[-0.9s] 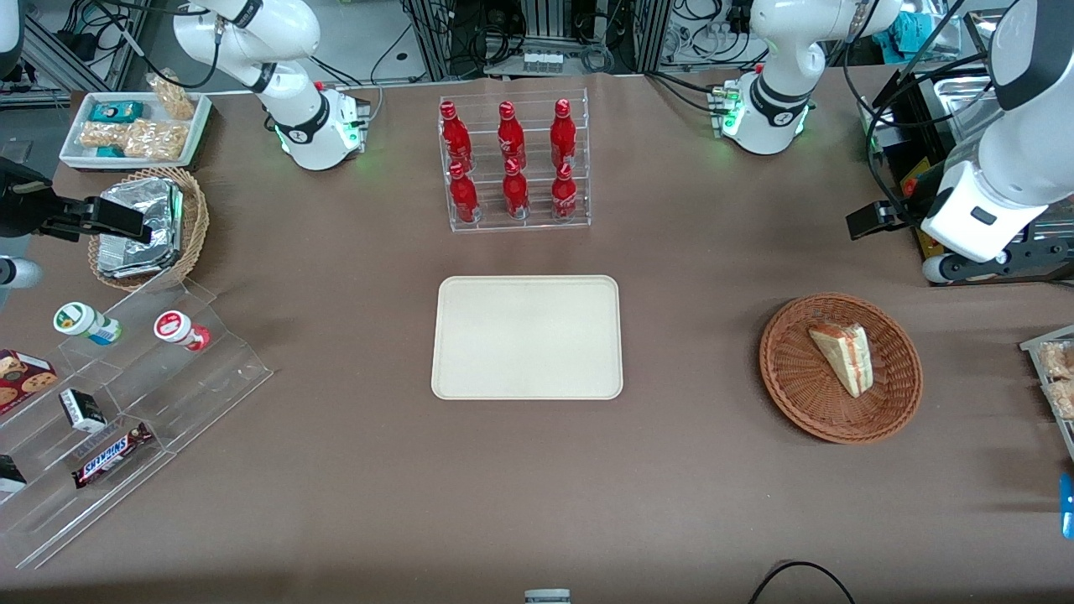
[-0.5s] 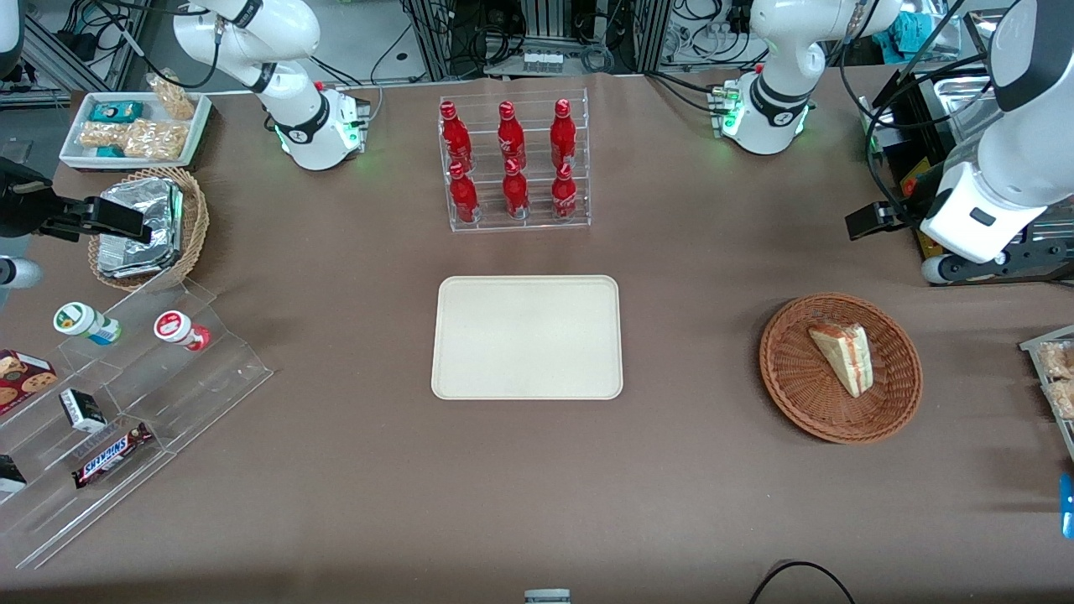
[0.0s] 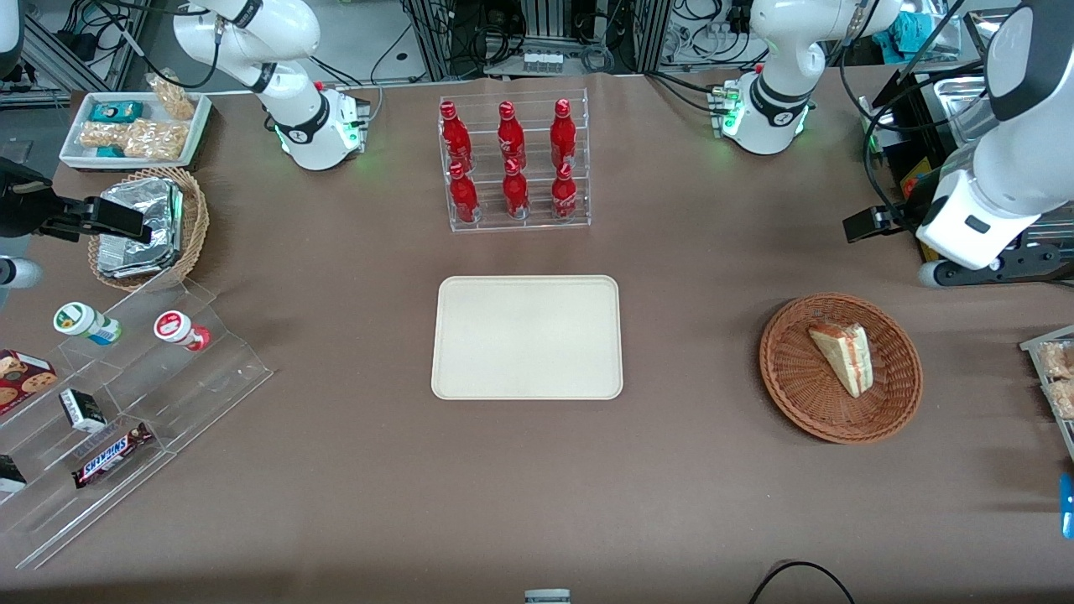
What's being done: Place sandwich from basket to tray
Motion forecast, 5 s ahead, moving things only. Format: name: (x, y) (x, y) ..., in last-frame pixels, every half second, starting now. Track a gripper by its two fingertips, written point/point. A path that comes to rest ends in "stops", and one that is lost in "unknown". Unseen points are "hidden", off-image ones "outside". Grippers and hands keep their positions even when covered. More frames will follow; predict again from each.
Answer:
wrapped triangular sandwich: (844, 356) (844, 356) (844, 356) (844, 356) (844, 356) (844, 356) (844, 356) (845, 358) (838, 367) (741, 353) (617, 332)
gripper: (851, 236)/(915, 224) (841, 258)/(900, 241) (848, 308)/(895, 288) (843, 337)/(883, 317) (837, 346)/(876, 325) (840, 354)/(876, 329) (831, 351)/(867, 327) (831, 350)/(856, 333) (836, 354)/(843, 350) (741, 335)/(748, 333) (616, 299)/(624, 299)

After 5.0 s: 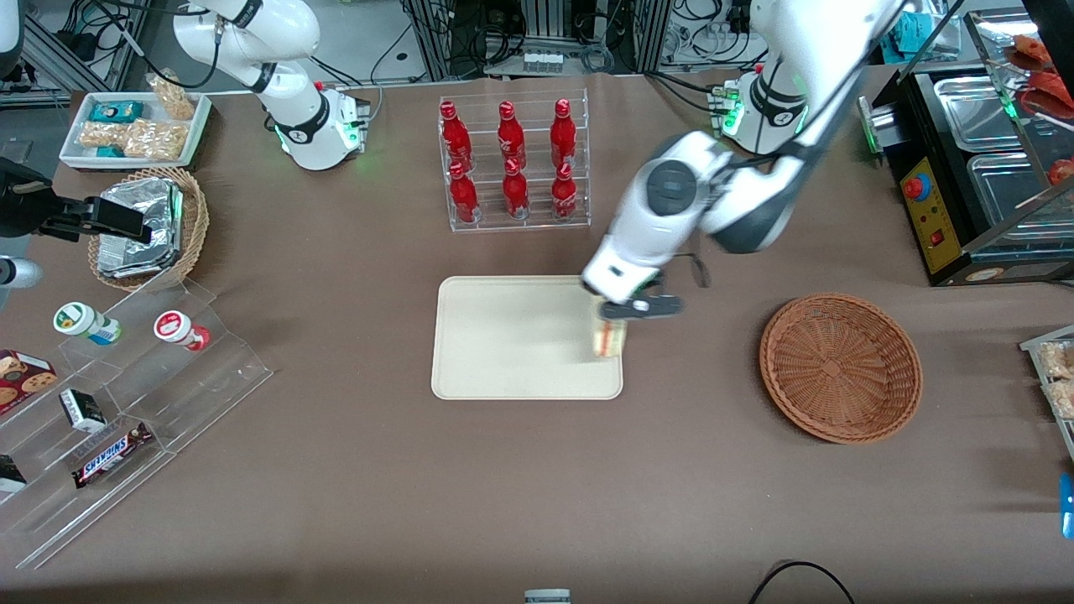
wrapped triangular sandwich: (607, 331) (552, 339) (539, 337) stops
gripper: (609, 298)/(617, 298) (549, 314)/(557, 313) (525, 313)/(544, 312) (513, 326)/(556, 321) (558, 335)/(609, 320) (691, 331)/(749, 314) (828, 274)/(895, 254) (841, 238)/(906, 215) (866, 239)/(930, 217) (877, 239)/(941, 218) (885, 220)/(952, 207)

